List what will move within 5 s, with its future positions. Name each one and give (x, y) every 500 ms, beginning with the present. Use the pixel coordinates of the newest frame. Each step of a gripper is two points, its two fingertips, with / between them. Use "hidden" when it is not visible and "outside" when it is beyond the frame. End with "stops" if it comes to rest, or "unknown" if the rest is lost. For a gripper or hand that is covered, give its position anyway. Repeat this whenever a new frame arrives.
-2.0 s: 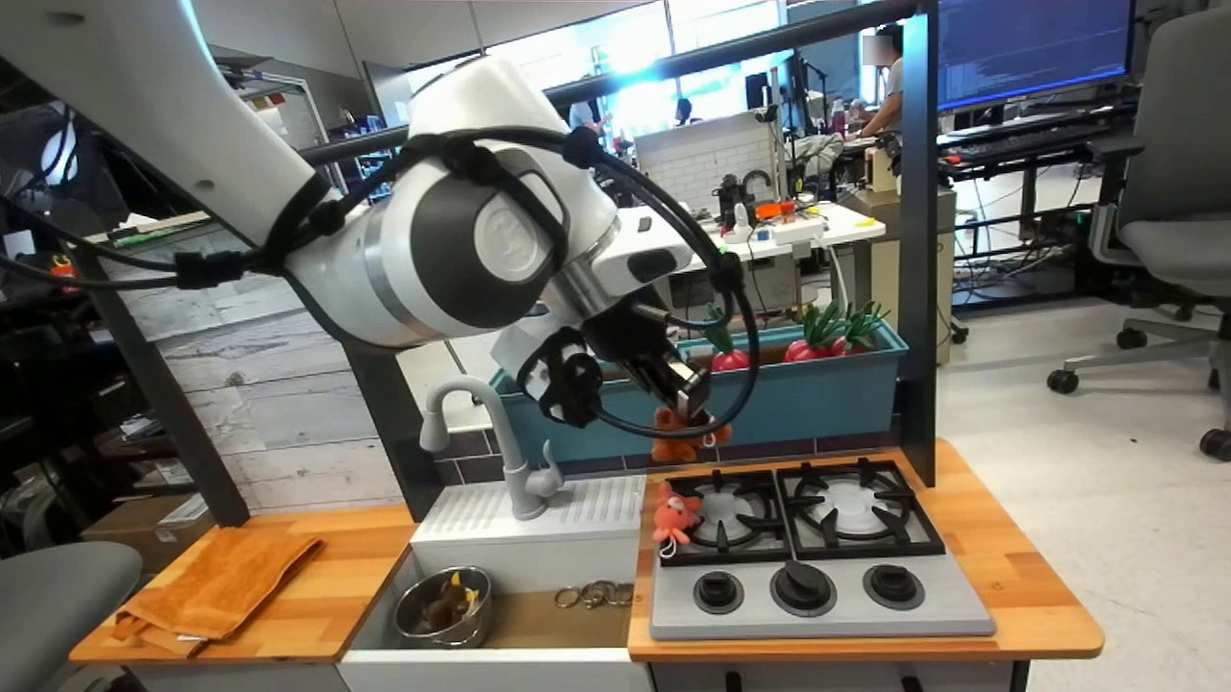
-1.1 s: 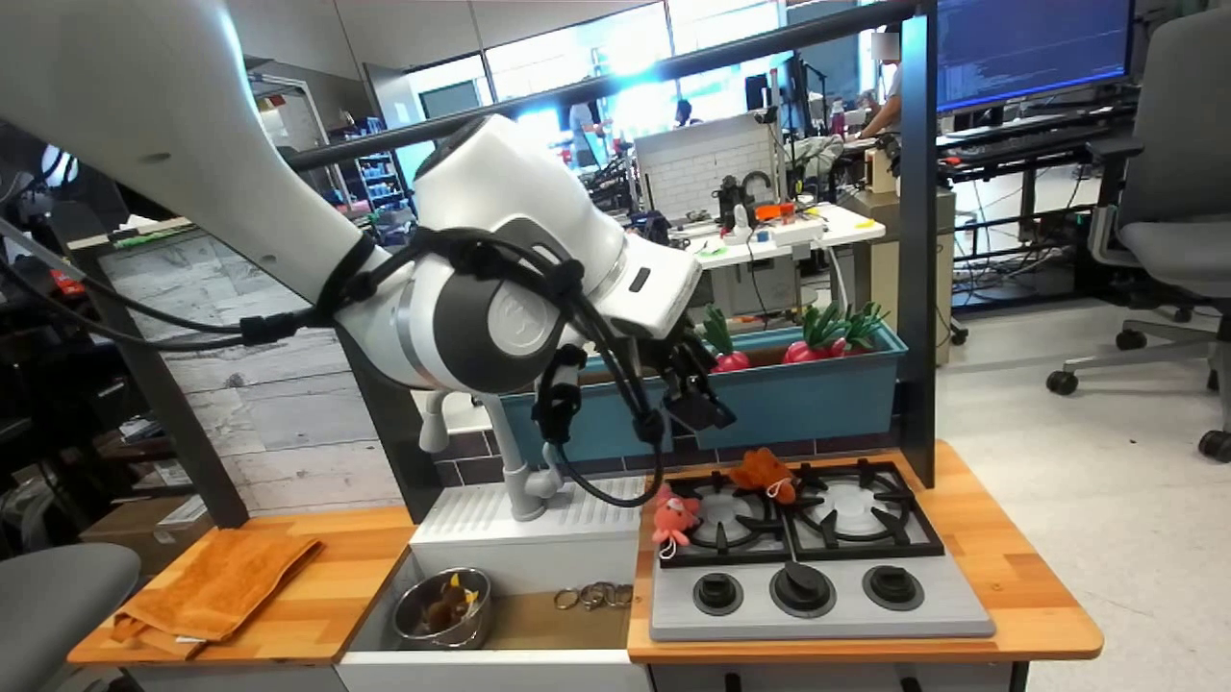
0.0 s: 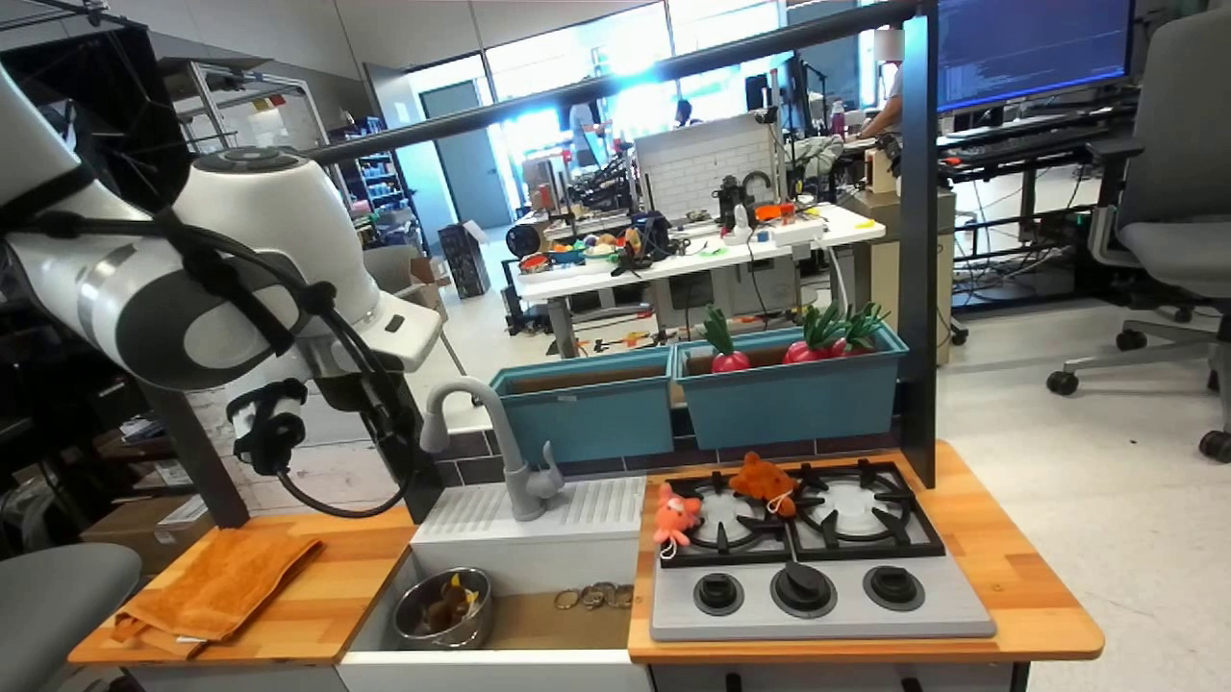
gripper: (414, 480)/(386, 432) (398, 542)/(377, 488) (437, 549)/(406, 516) (439, 549)/(401, 520) (440, 587)/(395, 573) (455, 601)/(412, 591) (471, 601)/(428, 592) (466, 593)/(430, 587) (474, 603)/(430, 594) (487, 647)/(443, 637) (478, 644)/(464, 641)

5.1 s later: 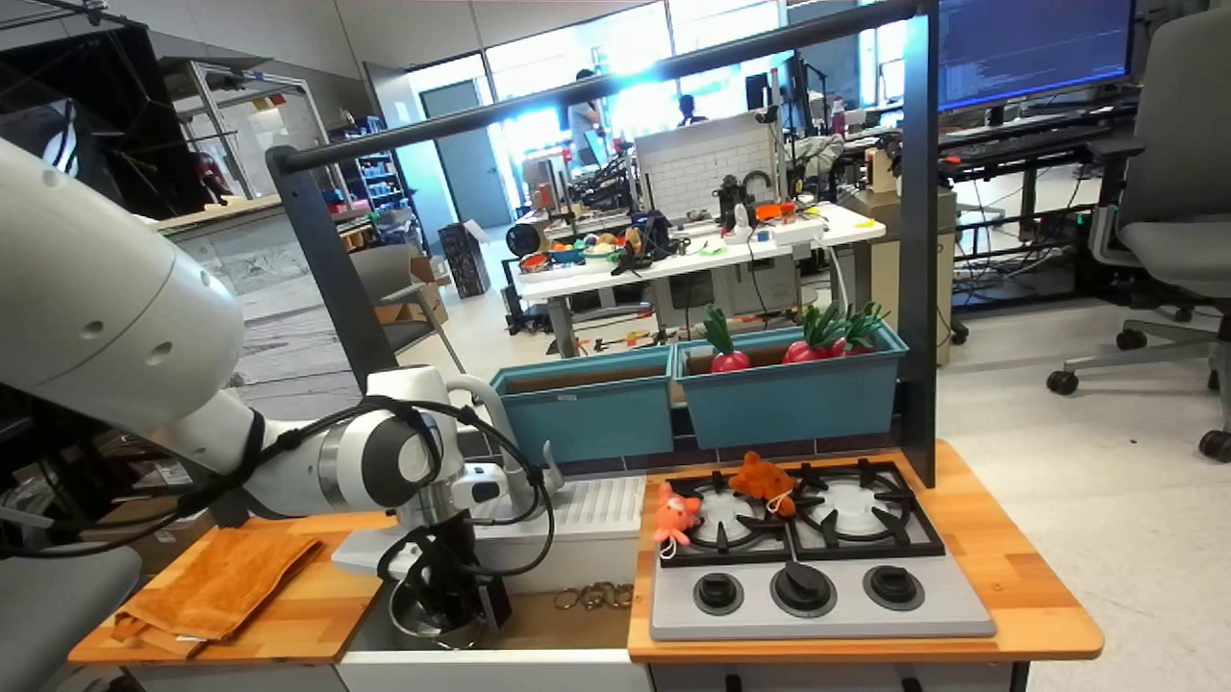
gripper: (475, 643)/(464, 641) (426, 610)/(426, 610) (364, 575)/(364, 575) (373, 581)/(342, 582) (448, 552)/(393, 544) (467, 605)/(418, 590) (458, 615)/(422, 605) (466, 599)/(413, 584) (464, 610)/(427, 599) (475, 612)/(429, 598) (466, 615)/(450, 610)

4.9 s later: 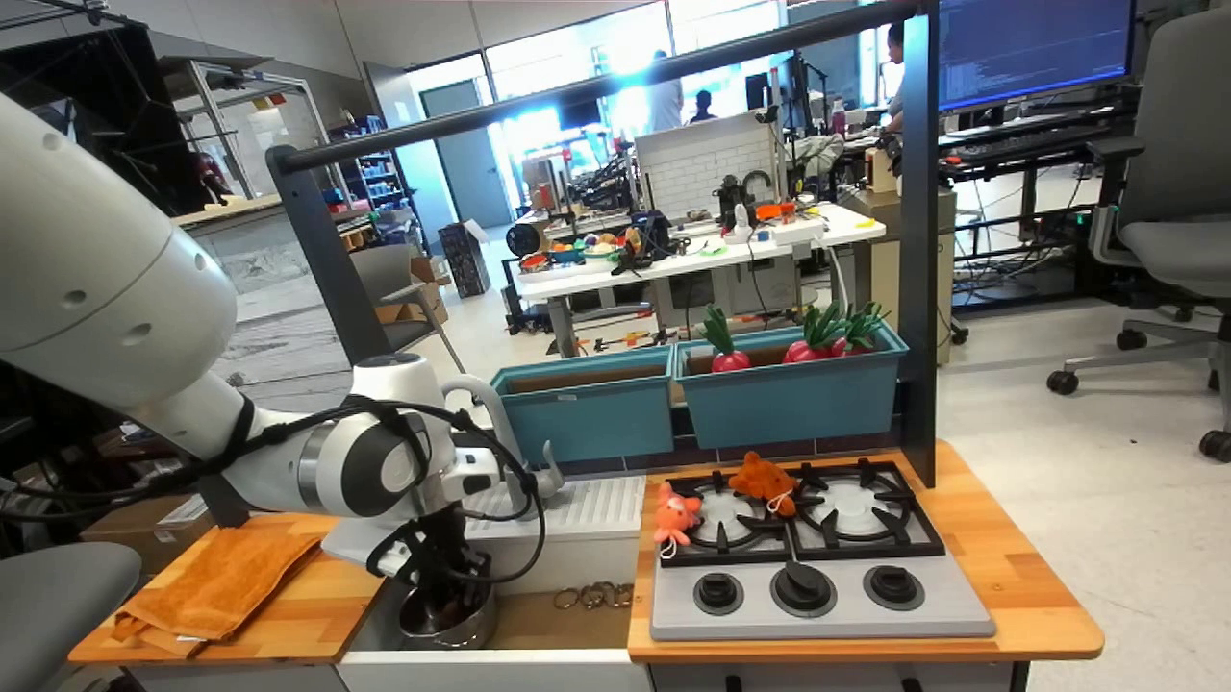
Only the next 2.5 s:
dark brown plush toy: (446, 602) (395, 577) (344, 552) (298, 529) (326, 538) (354, 547)
gripper: (470, 615)/(446, 608) (440, 612)/(437, 611) (374, 588)/(371, 588) (295, 533)/(292, 532) (351, 526)/(331, 523) (231, 525)/(167, 511)

